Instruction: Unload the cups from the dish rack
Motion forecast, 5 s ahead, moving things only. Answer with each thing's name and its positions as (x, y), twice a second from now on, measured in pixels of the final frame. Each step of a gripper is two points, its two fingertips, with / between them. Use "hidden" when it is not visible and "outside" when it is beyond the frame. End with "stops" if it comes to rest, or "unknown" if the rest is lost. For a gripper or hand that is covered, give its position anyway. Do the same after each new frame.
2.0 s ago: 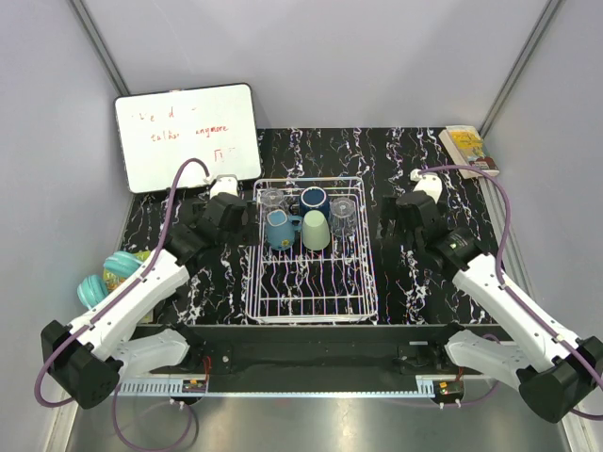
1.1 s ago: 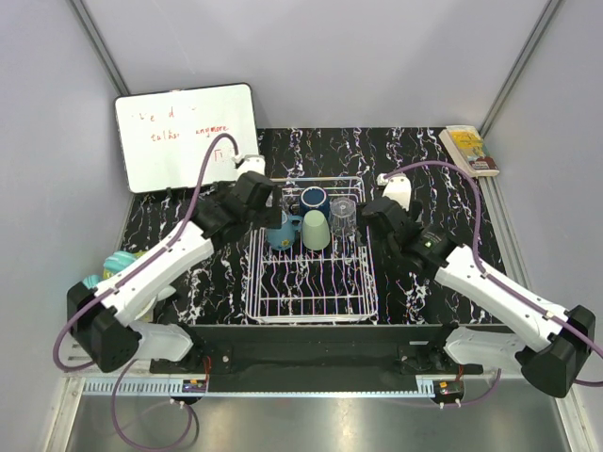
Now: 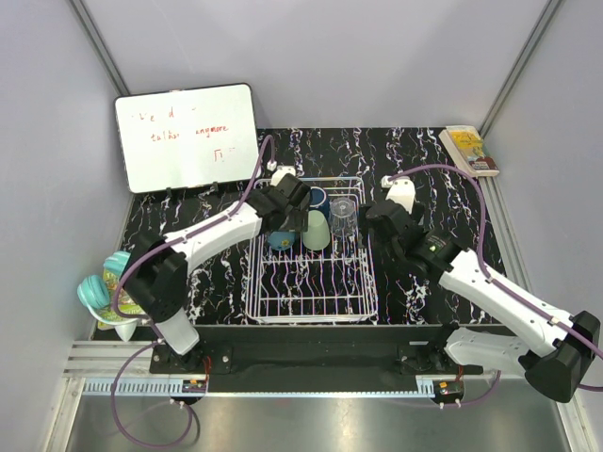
light blue mug: (282, 230) (283, 230) (283, 230) (280, 231) (279, 217) (298, 208) (320, 200) (322, 193) (332, 196) (343, 200) (357, 203)
robot's left gripper: (268, 222)/(299, 222) (271, 222)/(296, 222) (270, 229)/(298, 229) (267, 229)/(294, 230) (261, 214)/(288, 215) (281, 204)/(308, 206) (311, 197)/(327, 196) (326, 192)/(328, 191) (332, 197)/(331, 196) (340, 208)/(340, 203) (338, 202)/(344, 201)
robot's right gripper: (364, 230)/(400, 229) (365, 235)/(400, 234) (363, 237)/(398, 236) (363, 238)/(398, 237) (363, 238)/(399, 237) (362, 230)/(397, 231) (357, 217)/(384, 218) (340, 217)/(352, 216) (328, 216)/(340, 213) (321, 215)/(323, 214) (341, 224)/(345, 223)

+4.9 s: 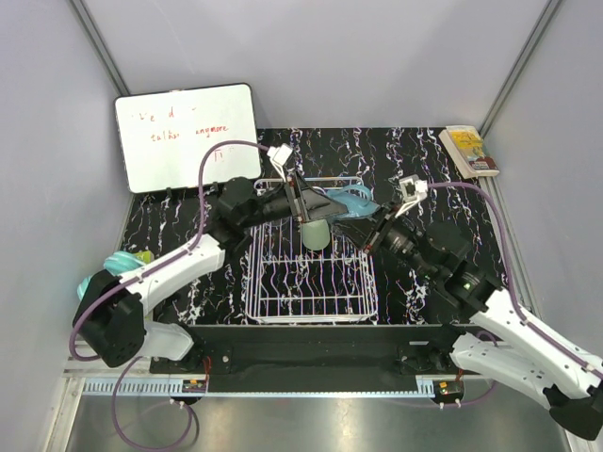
light blue mug: (351, 203) (395, 200) (416, 190) (420, 181) (416, 187) (413, 191) stops
robot's left gripper: (342, 207)/(346, 205) (300, 177)/(319, 171) (255, 209)/(282, 200) (242, 226)/(271, 217) (244, 231)/(272, 223) (244, 233)/(273, 225) (244, 233)/(273, 225) (244, 227)/(275, 221) (277, 221)/(309, 221) (297, 214)/(328, 216) (301, 221)/(331, 223)
robot's right gripper: (335, 222)/(339, 221) (380, 213)/(385, 214) (405, 183)/(409, 185) (409, 164)/(413, 166) (401, 180)/(404, 181) (398, 187)/(402, 189) (392, 183)/(409, 192) (388, 137)/(413, 151) (369, 181)/(397, 189) (369, 199)/(396, 206) (369, 200)/(395, 207)

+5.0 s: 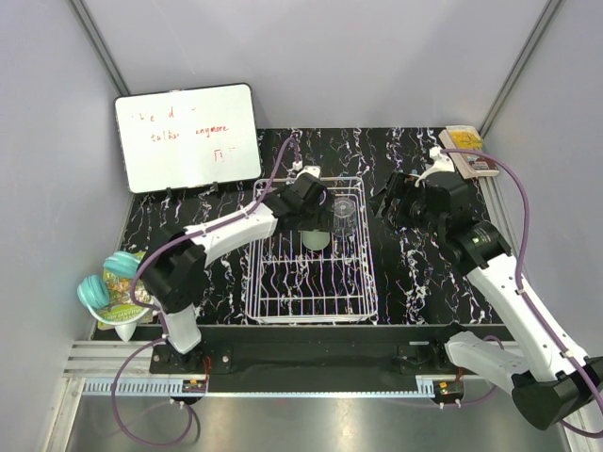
pale green cup: (316, 231) (313, 231) (311, 217) (315, 201) (329, 211) (334, 215) (338, 217) (345, 220) (375, 208) (403, 187) (439, 217)
robot's left gripper: (301, 221)/(331, 223) (305, 224)/(326, 226) (298, 204)/(321, 206) (308, 197)/(322, 199) (324, 202)/(329, 204) (331, 210)/(334, 211) (337, 213)/(340, 215) (329, 211)/(338, 215) (283, 207)/(303, 200) (259, 228)/(285, 218) (255, 230)/(282, 220)
robot's right gripper: (369, 200)/(395, 207) (368, 203)/(395, 209) (369, 204)/(396, 210) (360, 214)/(381, 218) (352, 216)/(366, 217) (341, 208)/(350, 208) (337, 207)/(337, 207) (347, 213)/(348, 213) (375, 194)/(376, 194) (394, 172)/(395, 172) (435, 205)/(437, 206)

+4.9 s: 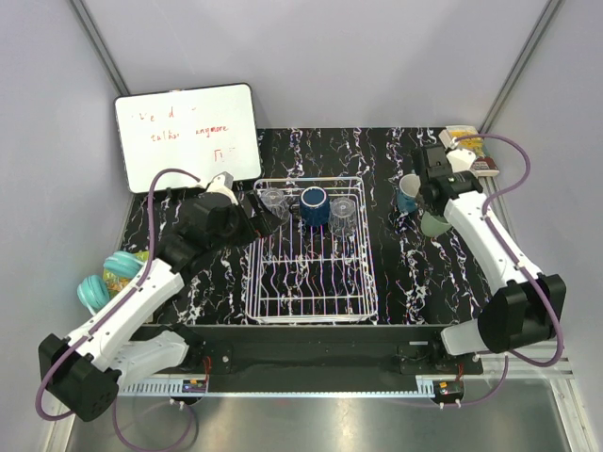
pale green cup: (436, 218) (452, 215) (457, 206) (457, 207) (458, 209) (458, 209) (458, 209) hidden hidden (458, 209) (458, 209)
robot's left gripper: (255, 229)/(282, 219) (255, 231)/(282, 221) (255, 234)/(283, 225) (255, 236)/(283, 227) (255, 236)/(283, 227) (257, 237)/(285, 229) (256, 226)/(287, 222) (260, 201)/(292, 198) (264, 192)/(294, 189) (266, 195)/(294, 191) (268, 195)/(285, 193)
robot's right gripper: (432, 204)/(433, 205) (456, 201)/(457, 202) (455, 190)/(456, 190) (455, 196)/(456, 196) (451, 197)/(453, 199) (451, 178)/(468, 192) (426, 148)/(453, 169) (376, 186)/(404, 199) (368, 204)/(395, 212) (366, 212)/(391, 220) (365, 214)/(391, 221)

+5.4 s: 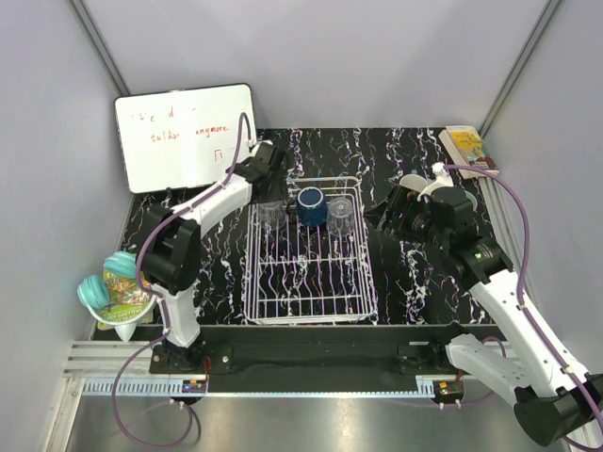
clear tumbler: (270, 209) (275, 192) (306, 191) (335, 203) (348, 209) (365, 210) (395, 210) (419, 218) (420, 235) stops
robot's left gripper: (262, 198)/(282, 195) (257, 171)/(278, 166) (305, 183)/(317, 178) (327, 184)/(329, 181) (340, 194)/(342, 193) (326, 175)/(338, 173) (265, 193)/(288, 183) (261, 224)/(286, 213) (264, 231)/(290, 222) (264, 234)/(290, 225) (269, 239)/(296, 231)
robot's right gripper: (365, 214)/(390, 221) (364, 212)/(389, 219) (357, 219)/(373, 220) (350, 217)/(362, 217) (348, 209)/(349, 209) (360, 216)/(360, 216) (384, 179)/(384, 179) (409, 222)/(410, 222) (409, 231)/(410, 231) (405, 231)/(406, 231) (403, 229)/(409, 232)

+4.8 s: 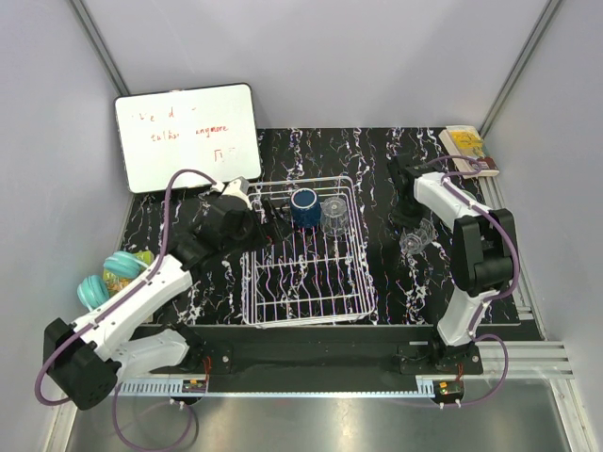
clear tumbler: (334, 217) (334, 217) (334, 217) (334, 217) (334, 217) (334, 217) (334, 207) (335, 210) (333, 229) (337, 230) (341, 229)
robot's left gripper: (267, 237)/(294, 228) (269, 241)/(297, 234) (286, 221)/(317, 218) (320, 206)/(352, 207) (322, 201)/(353, 202) (326, 206)/(348, 207) (327, 199)/(350, 201) (327, 190)/(345, 190) (331, 224)/(337, 223) (337, 214)/(343, 214) (342, 215)/(348, 214)
robot's right gripper: (403, 231)/(407, 233) (403, 215)/(416, 222) (384, 191)/(413, 208) (374, 207)/(402, 218) (375, 210)/(403, 220) (375, 213)/(402, 223) (375, 214)/(403, 225) (384, 210)/(406, 221) (367, 219)/(380, 225) (357, 229)/(365, 234) (337, 231)/(339, 232)

